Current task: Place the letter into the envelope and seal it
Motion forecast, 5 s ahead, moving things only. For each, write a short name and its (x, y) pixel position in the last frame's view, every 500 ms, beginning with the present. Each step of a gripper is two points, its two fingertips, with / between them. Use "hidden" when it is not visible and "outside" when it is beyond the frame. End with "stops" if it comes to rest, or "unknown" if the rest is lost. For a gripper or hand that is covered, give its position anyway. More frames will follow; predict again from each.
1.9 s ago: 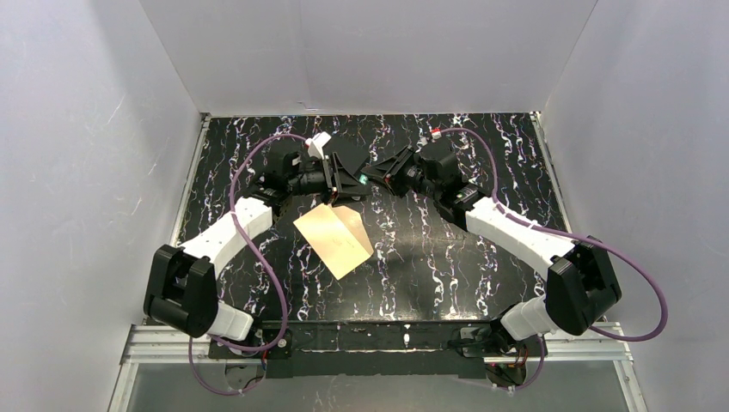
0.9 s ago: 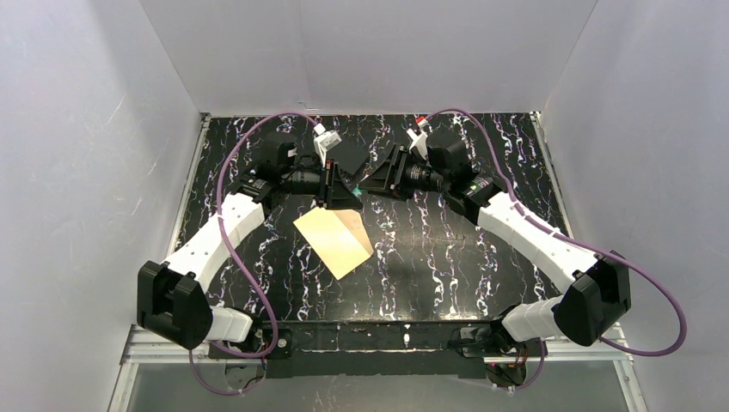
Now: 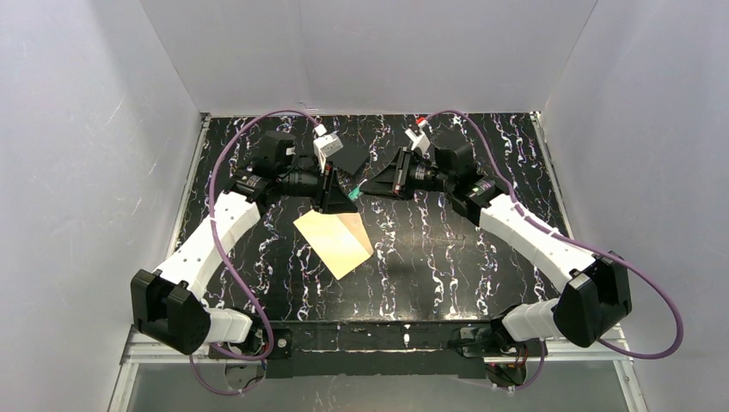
green and white glue stick: (351, 198) (349, 199) (349, 195) (348, 190) (344, 185) hidden hidden hidden (334, 158) (324, 143) (314, 135)
small white glue cap: (362, 186) hidden hidden hidden (435, 232) (435, 232) (435, 232) (435, 232) (435, 232) hidden hidden
robot's left gripper: (355, 208)/(357, 210) (351, 225)/(352, 227) (351, 208)/(353, 209) (350, 205)/(352, 206) (348, 203)/(350, 205) (350, 173)/(352, 174) (354, 173)/(356, 173) (352, 175)/(357, 174) (352, 176)/(353, 176) (342, 149)/(343, 146) (331, 141)/(332, 136)
robot's right gripper: (364, 186)/(366, 188) (401, 153)/(402, 155) (439, 219)/(442, 220) (433, 231)/(443, 231) (425, 223)/(444, 225) (369, 153)/(383, 158) (339, 148)/(343, 149) (330, 153)/(333, 153) (323, 155)/(328, 155) (325, 156)/(343, 144) (318, 160)/(338, 148)

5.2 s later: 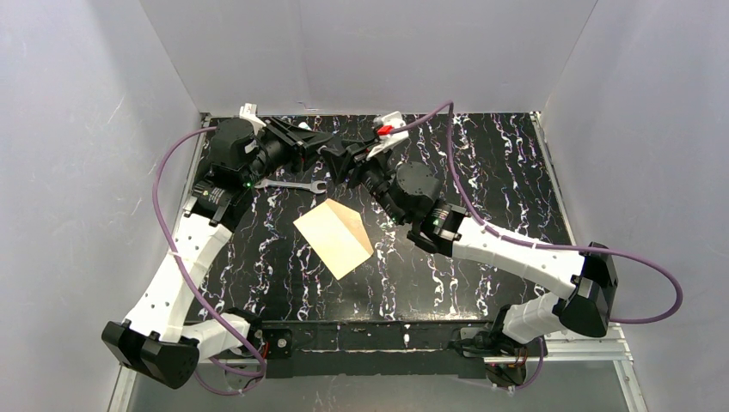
green and white glue stick: (311, 134) (310, 133) (310, 132) (310, 133) (315, 136) (318, 139) (322, 143) (321, 143) (319, 145) (320, 150) (324, 127)
robot's left gripper: (331, 139)/(332, 134) (331, 136)/(332, 132) (332, 136)/(332, 131) (330, 135)/(330, 131) (333, 134)/(335, 121) (330, 127)/(330, 124) (336, 135)/(338, 134) (339, 139)/(340, 139) (341, 140)/(341, 142) (340, 160)/(338, 164) (343, 137)/(341, 141)
robot's right gripper: (322, 149)/(342, 141) (319, 146)/(333, 141) (316, 146)/(332, 142) (318, 144)/(325, 142) (322, 146)/(328, 143) (320, 153)/(332, 146) (320, 161)/(332, 153) (318, 160)/(328, 154) (317, 164)/(320, 161) (308, 180)/(307, 175) (312, 162)/(307, 151)

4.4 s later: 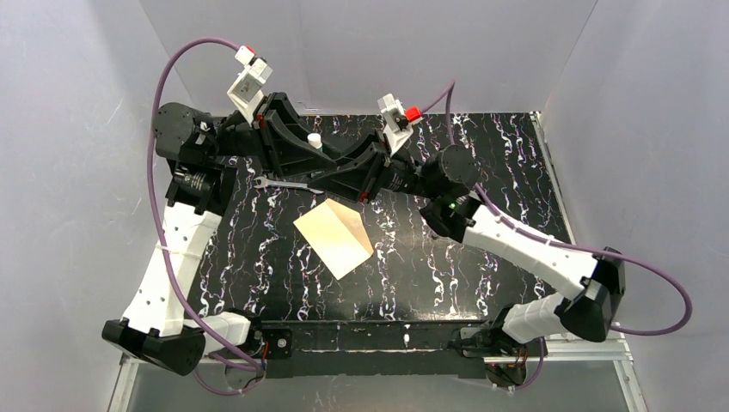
green and white glue stick: (319, 154) (323, 130) (326, 110) (317, 119) (317, 117) (319, 123) (316, 132) (318, 119) (323, 110) stops
robot's left gripper: (340, 159)/(339, 163) (341, 145)/(339, 150) (340, 99)/(342, 98) (330, 111)/(332, 109) (330, 107)/(332, 105) (340, 116)/(341, 118) (336, 141)/(335, 147) (336, 101)/(336, 103) (337, 100)/(336, 97) (334, 98)/(333, 94) (332, 98)/(331, 94)
robot's right gripper: (308, 180)/(308, 174) (310, 167)/(307, 161) (333, 134)/(354, 114) (323, 134)/(341, 119) (325, 127)/(326, 126) (331, 136)/(331, 134) (327, 155)/(323, 151) (332, 137)/(342, 111) (329, 119)/(344, 104) (319, 123)/(332, 110) (317, 124)/(336, 105)

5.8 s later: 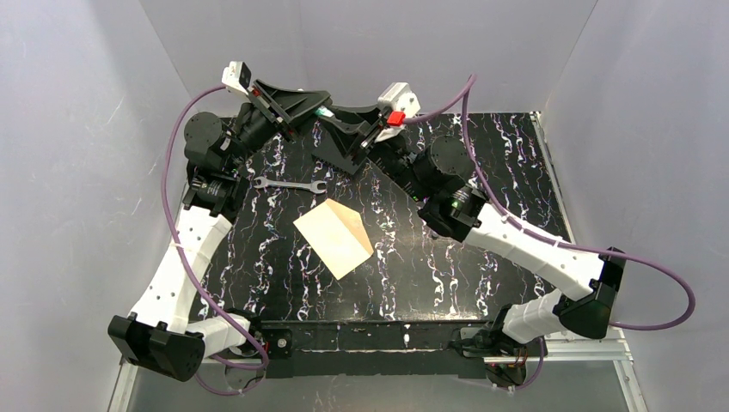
green and white glue stick: (320, 109) (321, 103) (320, 116) (324, 117) (325, 119) (326, 119) (325, 117) (324, 115) (327, 116) (334, 121) hidden
robot's left gripper: (331, 98)/(330, 94) (329, 101)/(323, 85) (323, 102)/(320, 92) (322, 101)/(321, 98) (322, 99)/(320, 95) (324, 103)/(322, 99) (324, 100)/(322, 96) (322, 98)/(321, 95) (324, 104)/(318, 91) (310, 167)/(316, 151) (315, 226)/(322, 219)
robot's right gripper: (321, 114)/(330, 106) (321, 107)/(328, 100) (326, 122)/(333, 115) (329, 125)/(335, 119) (316, 150)/(337, 125) (313, 129)/(334, 105) (310, 126)/(324, 109) (309, 115)/(319, 104) (308, 113)/(316, 104) (341, 139)/(349, 136) (340, 225)/(347, 222)

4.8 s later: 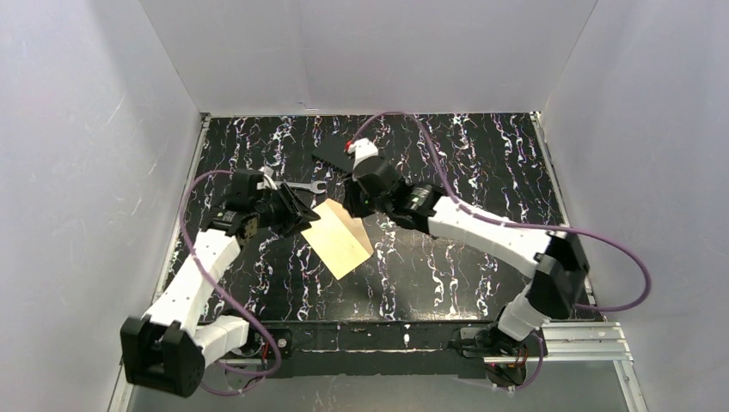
robot's left gripper: (313, 222)/(319, 215) (317, 223)/(321, 220) (318, 232)/(319, 231) (318, 231)/(318, 231) (318, 231)/(318, 231) (319, 226)/(319, 226) stops
robot's right gripper: (344, 204)/(352, 201) (333, 233)/(339, 231) (335, 241)/(342, 238) (334, 234)/(341, 231) (324, 227)/(331, 224) (338, 241)/(344, 238) (329, 229)/(335, 226) (335, 242)/(341, 238) (331, 237)/(337, 234) (333, 239)/(339, 235) (334, 243)/(341, 240)

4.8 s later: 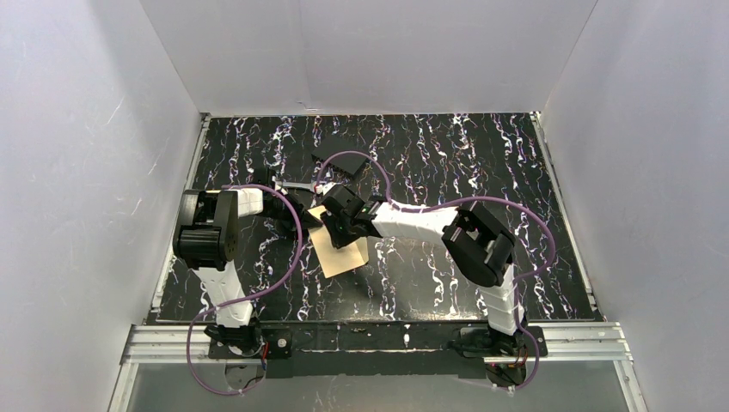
green and white glue stick: hidden hidden (385, 205) (396, 219) (411, 225) (426, 230) stops
robot's left gripper: (322, 224)/(322, 224) (323, 222)/(323, 222) (322, 206)/(323, 204) (310, 223)/(315, 216) (312, 243)/(319, 235) (312, 246)/(319, 237) (312, 239)/(317, 233) (321, 223)/(322, 222) (326, 235)/(327, 234) stops
robot's right gripper: (335, 245)/(341, 242) (332, 231)/(338, 229) (359, 189)/(365, 190) (388, 223)/(394, 226) (413, 247)/(417, 252) (418, 237)/(426, 250) (425, 222)/(428, 225) (391, 203)/(394, 205) (359, 213)/(362, 214) (346, 223)/(349, 224) (341, 225)/(345, 225)

